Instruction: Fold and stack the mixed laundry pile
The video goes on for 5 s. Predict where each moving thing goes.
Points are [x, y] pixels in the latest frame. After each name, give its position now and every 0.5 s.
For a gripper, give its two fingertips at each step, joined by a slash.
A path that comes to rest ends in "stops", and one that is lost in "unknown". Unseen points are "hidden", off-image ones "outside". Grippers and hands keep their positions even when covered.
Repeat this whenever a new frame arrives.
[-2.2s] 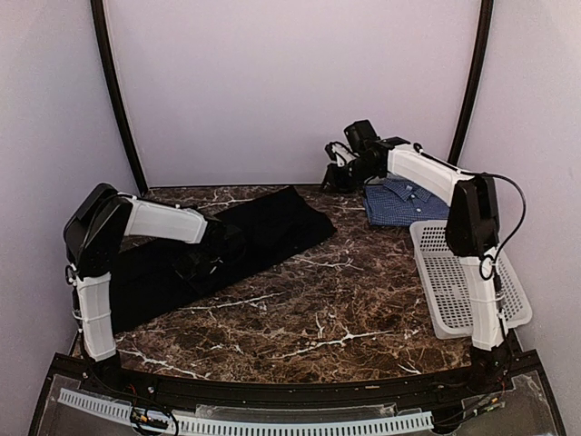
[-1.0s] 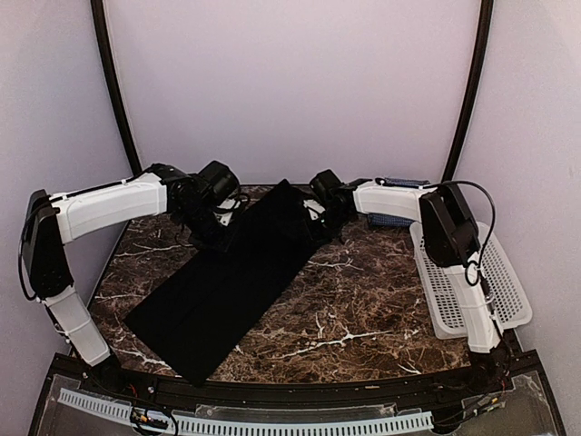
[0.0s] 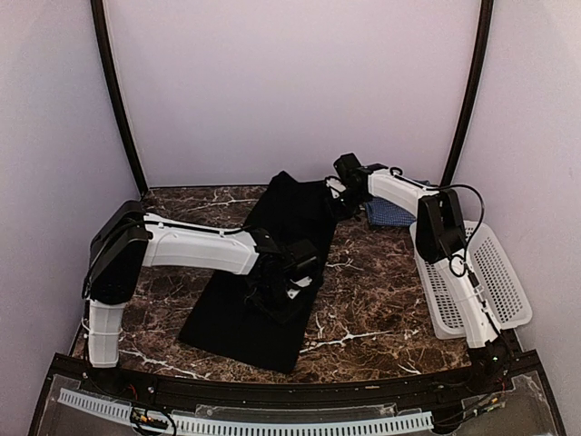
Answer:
black t-shirt: [268, 277] [290, 286] [290, 286] [290, 286] [290, 286] [290, 286] [291, 288] [292, 283] [294, 260] [296, 243] [296, 241]
robot's left gripper: [280, 322]/[283, 324] [320, 334]/[323, 336] [273, 244]/[308, 257] [214, 318]/[235, 318] [205, 360]/[216, 358] [216, 367]/[226, 366] [226, 371]/[227, 371] [238, 358]/[239, 358] [253, 288]/[254, 288] [256, 232]/[256, 232] [257, 234]/[257, 234]
robot's right gripper: [329, 221]/[332, 220] [332, 222]/[338, 221] [345, 160]/[362, 162] [358, 292]/[368, 294] [347, 362]/[355, 363] [339, 379]/[347, 379] [338, 381]/[338, 381] [334, 371]/[334, 371] [339, 296]/[340, 296] [340, 242]/[340, 242] [334, 237]/[335, 237]

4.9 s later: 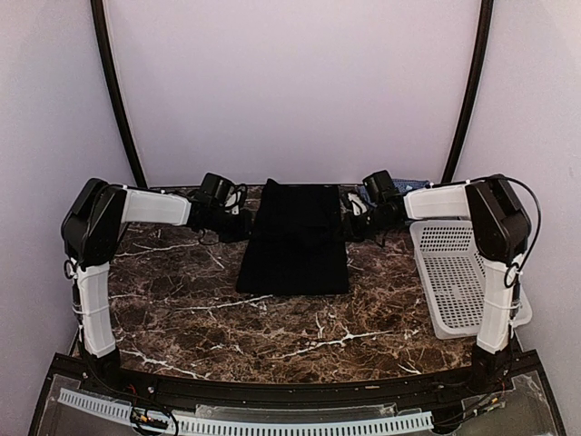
robot's left gripper: [257, 235]/[258, 235] [247, 223]/[261, 218] [219, 204]/[236, 197] [268, 238]/[283, 234] [298, 246]/[306, 244] [301, 228]/[308, 225] [276, 198]/[285, 194] [261, 196]/[271, 192] [258, 206]/[268, 201] [254, 217]/[265, 212] [247, 233]/[259, 228]
robot's right gripper: [334, 238]/[335, 238] [330, 230]/[340, 232] [345, 207]/[356, 210] [335, 262]/[345, 265] [327, 273]/[331, 274] [325, 283]/[327, 284] [324, 272]/[327, 273] [322, 240]/[324, 241] [322, 247]/[323, 247] [314, 230]/[316, 230] [323, 230]/[327, 231]

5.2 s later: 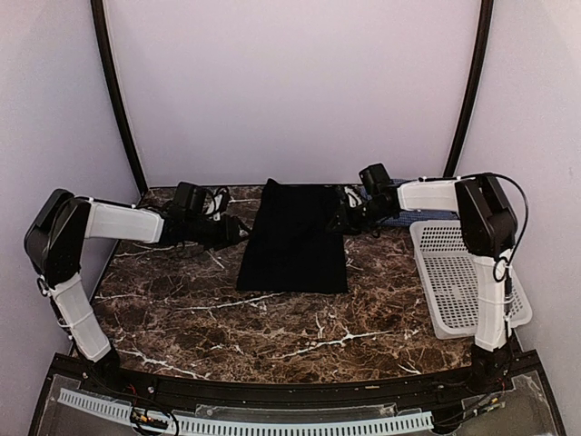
black t-shirt: [296, 240] [296, 240] [296, 240] [296, 240] [296, 240] [296, 240] [295, 243] [294, 246] [295, 254] [296, 264] [296, 265]
robot's left gripper: [240, 240]/[253, 235] [223, 280]/[236, 275] [221, 286]/[234, 281] [216, 286]/[230, 280] [221, 282]/[233, 277] [232, 290]/[242, 286] [238, 290]/[243, 288] [241, 290]/[242, 290] [244, 307]/[245, 307] [238, 316]/[238, 315] [229, 314]/[230, 314]
robot's right gripper: [326, 230]/[331, 232] [342, 283]/[348, 285] [336, 291]/[345, 294] [333, 289]/[343, 291] [338, 291]/[349, 293] [335, 291]/[344, 293] [337, 292]/[339, 293] [341, 296]/[341, 296] [339, 310]/[339, 310] [349, 318]/[349, 318] [354, 320]/[354, 320]

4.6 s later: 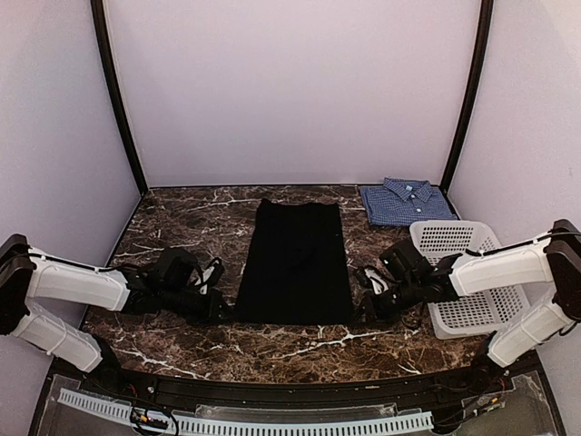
black t-shirt: [296, 266] [296, 264] [296, 251] [296, 237] [299, 256] [298, 274] [295, 270] [296, 265] [298, 288] [300, 318] [300, 318]
robot's left gripper: [237, 318]/[237, 318] [230, 299]/[230, 299] [237, 231]/[238, 231] [248, 205]/[249, 205] [254, 233]/[254, 232] [245, 267]/[245, 266] [244, 227]/[244, 227] [252, 246]/[252, 245] [242, 293]/[243, 292] [234, 240]/[251, 243] [287, 283]/[292, 295]
robot's right gripper: [350, 324]/[350, 324] [353, 302]/[353, 302] [353, 237]/[353, 237] [342, 207]/[342, 207] [335, 232]/[335, 232] [343, 268]/[343, 268] [346, 232]/[346, 232] [336, 244]/[337, 244] [345, 292]/[346, 292] [339, 236]/[350, 236] [307, 249]/[310, 250]

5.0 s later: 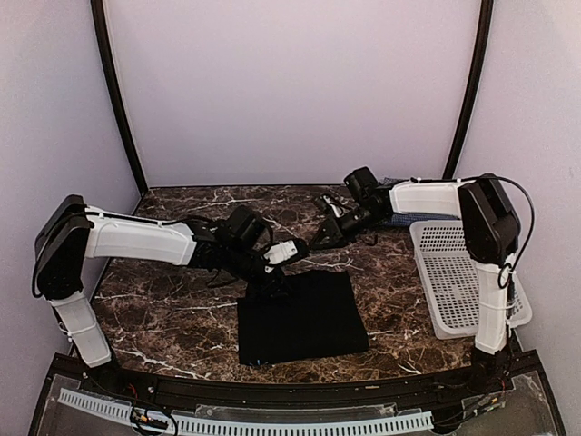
black t-shirt: [300, 318] [300, 318] [301, 318] [302, 313] [302, 304] stops
robot's left gripper: [286, 282]/[290, 294] [297, 287]/[300, 299] [300, 295]/[300, 295] [301, 278]/[301, 278] [305, 259]/[305, 259] [299, 255]/[301, 260] [271, 229]/[281, 240] [250, 257]/[262, 261] [246, 261]/[258, 264] [244, 262]/[257, 265] [244, 268]/[256, 270]
robot's right gripper: [309, 248]/[313, 248] [298, 273]/[299, 273] [297, 275]/[298, 275] [297, 276]/[297, 276] [297, 277]/[297, 277] [307, 258]/[311, 258] [338, 242]/[344, 243] [338, 262]/[343, 263] [337, 267]/[343, 268] [341, 267]/[347, 267] [342, 267]/[343, 268]

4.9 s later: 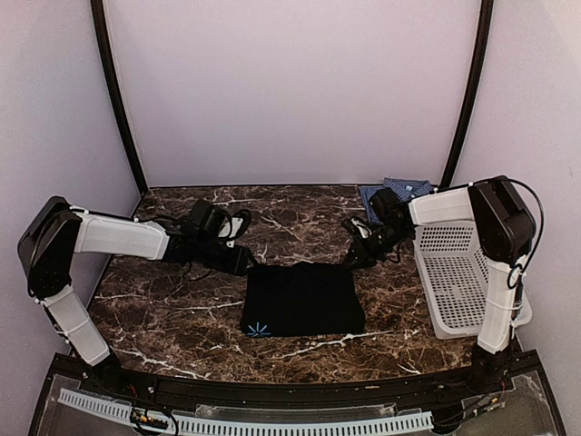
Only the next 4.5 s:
black t-shirt: [302, 301] [302, 301] [304, 300] [303, 284] stops
robot's left gripper: [245, 264]/[257, 266] [245, 271]/[255, 272] [253, 270]/[253, 270] [249, 247]/[249, 247] [250, 251]/[251, 251] [220, 216]/[247, 213] [250, 266]/[271, 263] [274, 303]/[295, 296] [261, 308]/[279, 297] [267, 267]/[288, 260]
robot's right gripper: [342, 268]/[344, 268] [343, 268]/[343, 268] [349, 262]/[349, 262] [357, 248]/[358, 248] [350, 253]/[350, 253] [349, 207]/[364, 207] [310, 269]/[323, 271] [301, 298]/[314, 304] [308, 302]/[319, 306] [300, 272]/[311, 276]

